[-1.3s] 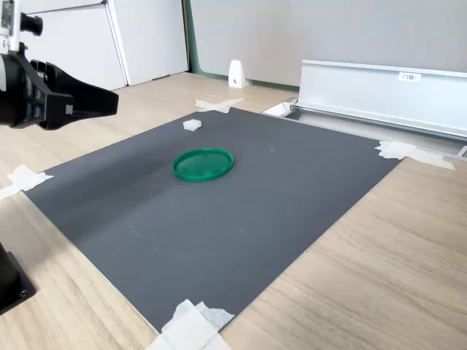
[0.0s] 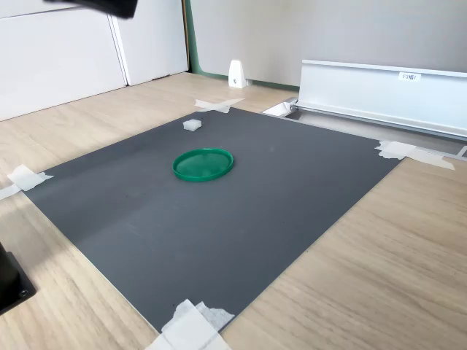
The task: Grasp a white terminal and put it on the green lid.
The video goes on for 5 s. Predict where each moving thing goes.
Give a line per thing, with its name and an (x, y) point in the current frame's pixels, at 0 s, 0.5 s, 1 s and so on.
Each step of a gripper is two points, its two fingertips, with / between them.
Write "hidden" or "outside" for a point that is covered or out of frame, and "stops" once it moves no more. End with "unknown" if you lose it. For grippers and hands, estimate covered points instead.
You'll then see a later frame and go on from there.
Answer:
white terminal block: (192, 125) (192, 125) (192, 125) (192, 125) (192, 125) (192, 125) (192, 125) (193, 117) (195, 96) (196, 133) (203, 152)
gripper: (133, 13)/(133, 13) (189, 10)/(189, 10) (168, 42)/(190, 36) (160, 38)/(198, 16) (166, 90)/(199, 74) (172, 122)/(202, 105) (175, 136)/(204, 120) (187, 119)/(199, 113) (183, 82)/(200, 77) (185, 144)/(203, 138) (193, 156)/(212, 149)

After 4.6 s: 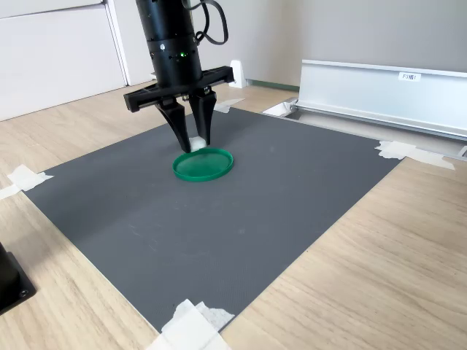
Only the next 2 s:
white terminal block: (196, 144) (205, 155) stops
gripper: (187, 150)/(205, 143) (190, 157)/(216, 147) (180, 82)/(216, 68) outside (128, 5)/(128, 5)

